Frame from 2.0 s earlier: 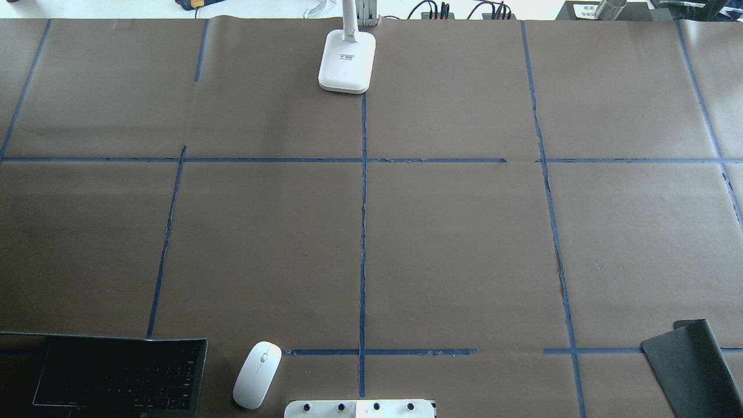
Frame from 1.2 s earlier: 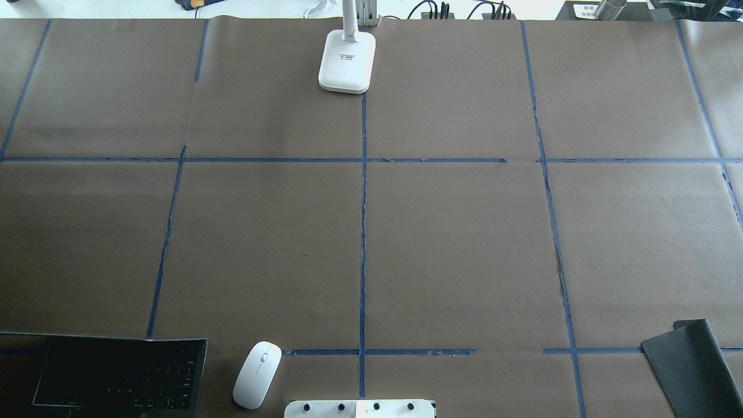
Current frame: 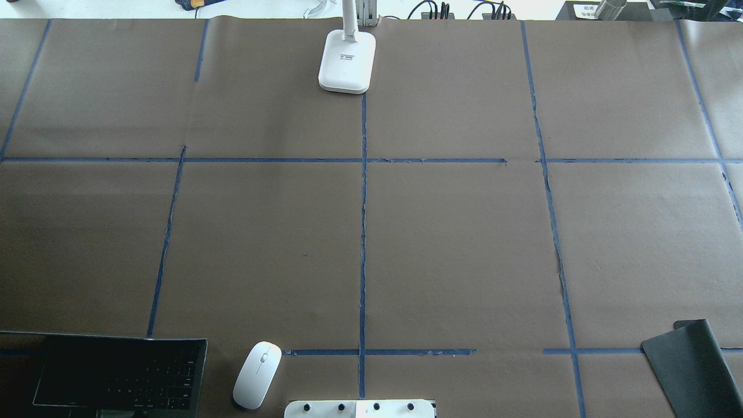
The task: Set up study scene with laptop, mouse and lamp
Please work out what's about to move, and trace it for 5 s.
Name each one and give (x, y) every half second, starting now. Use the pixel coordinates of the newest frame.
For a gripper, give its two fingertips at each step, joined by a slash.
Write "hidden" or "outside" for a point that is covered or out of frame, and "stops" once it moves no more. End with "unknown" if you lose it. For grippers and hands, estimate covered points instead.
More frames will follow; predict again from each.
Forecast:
robot's left gripper: outside outside outside outside outside outside/(12, 240) outside/(39, 267) (13, 359)/(57, 299) (14, 371)/(58, 311) (17, 382)/(62, 322) (19, 381)/(63, 322)

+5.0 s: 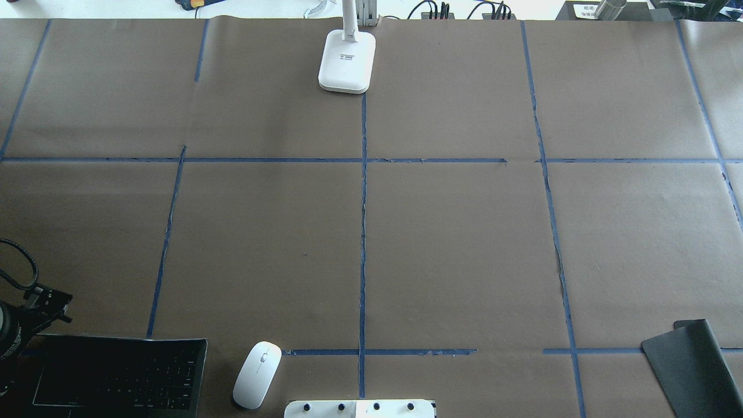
gray laptop: (102, 381) (102, 381) (98, 383) (86, 381) (85, 341) (120, 256) (173, 187) (237, 177) (293, 193) (321, 189) (328, 185)
robot's left gripper: (19, 380)/(63, 321) (36, 370)/(77, 314) (48, 357)/(72, 324) (33, 332)/(36, 327) (6, 275)/(8, 271) (47, 174)/(48, 171) (122, 107)/(122, 104) (210, 110)/(210, 107) (273, 130)/(273, 127) (315, 124)/(315, 122) (322, 122)/(322, 119)

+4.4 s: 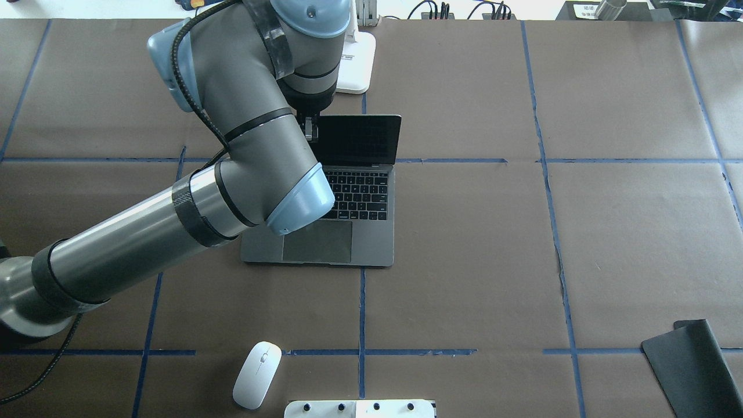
gray laptop: (319, 190) (326, 187) (332, 183) (336, 179) stops
robot's left gripper: (306, 127)/(306, 124) (321, 123)/(321, 120) (324, 121)/(324, 118) (330, 125)/(330, 117) (331, 139)/(329, 95) (324, 136)/(324, 87) (279, 155)/(292, 103) (235, 180)/(266, 132) (232, 190)/(269, 146) (241, 205)/(280, 162) (244, 236)/(289, 198)
robot's right gripper: outside outside outside outside outside outside outside outside (727, 182)/outside (690, 245)/(733, 250) (664, 299)/(705, 301)

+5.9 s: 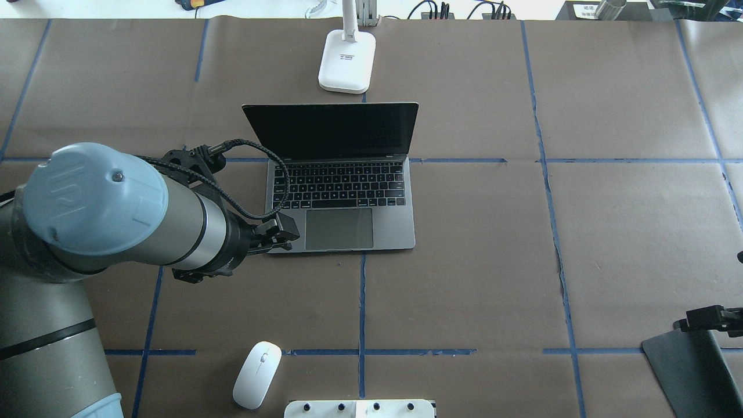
black mouse pad: (695, 374) (695, 374) (695, 374) (691, 374) (683, 372) (644, 346) (588, 308) (535, 277) (491, 241) (459, 214) (458, 213)
robot's left gripper: (232, 267)/(286, 243) (233, 268)/(287, 245) (234, 269)/(288, 246) (234, 269)/(289, 246) (234, 269)/(289, 246) (231, 268)/(286, 247) (197, 273)/(253, 264) (185, 281)/(241, 279) (182, 284)/(237, 284) stops
robot's right gripper: (689, 327)/(734, 331) (697, 339)/(742, 344) (698, 350)/outside (710, 355)/(724, 356) (720, 357)/(720, 357) (679, 334)/(679, 334) (618, 290)/(618, 290) (562, 258)/(562, 258) (504, 214)/(504, 214) (481, 195)/(481, 195) (482, 196)/(483, 197)

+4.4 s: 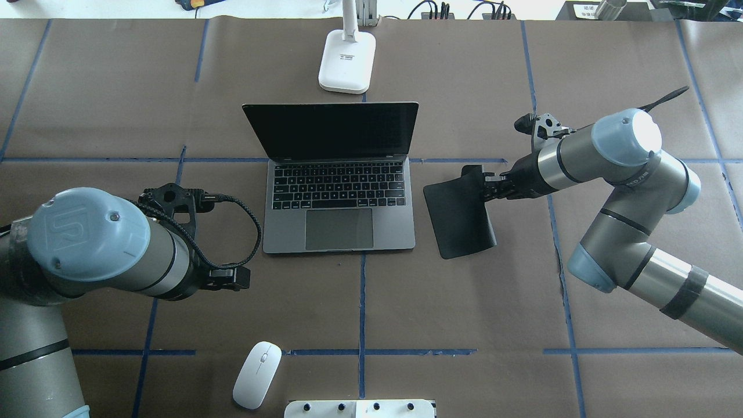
robot's left gripper: (181, 284)/(236, 284) (181, 284)/(236, 284) (181, 284)/(236, 284) (180, 285)/(235, 285) (195, 321)/(247, 325) (219, 363)/(268, 370) (226, 371)/(275, 378) (228, 369)/(275, 376) (235, 367)/(281, 374) (237, 368)/(283, 374) (252, 367)/(282, 372)
robot's right gripper: (485, 199)/(485, 199) (480, 195)/(480, 195) (483, 200)/(488, 201) (473, 191)/(503, 201) (494, 162)/(529, 175) (522, 150)/(559, 158) (569, 133)/(612, 133) (602, 129)/(648, 124) stops

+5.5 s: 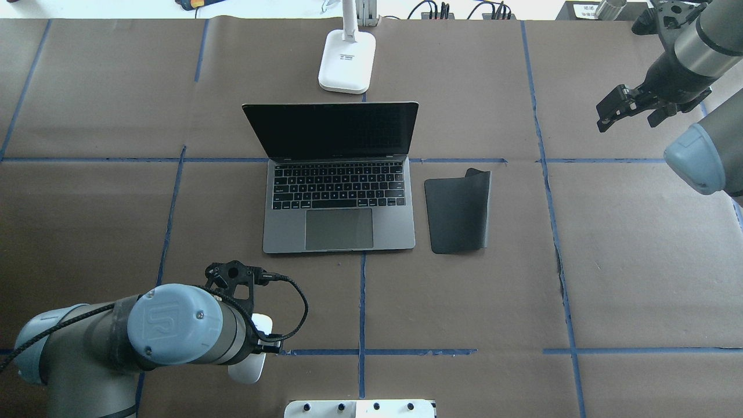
white computer mouse: (251, 348) (276, 297) (357, 254) (417, 224) (452, 208) stops
robot's left gripper: (239, 342)/(272, 346) (266, 288)/(299, 291) (346, 246)/(378, 247) (409, 217)/(440, 215) (441, 202)/(471, 200) (438, 201)/(467, 199) (439, 202)/(468, 198) (435, 201)/(477, 194) (422, 196)/(466, 187) (346, 219)/(393, 212) (245, 216)/(292, 216)
robot's right gripper: (603, 128)/(651, 123) (641, 140)/(690, 133) outside outside outside outside outside outside outside outside outside

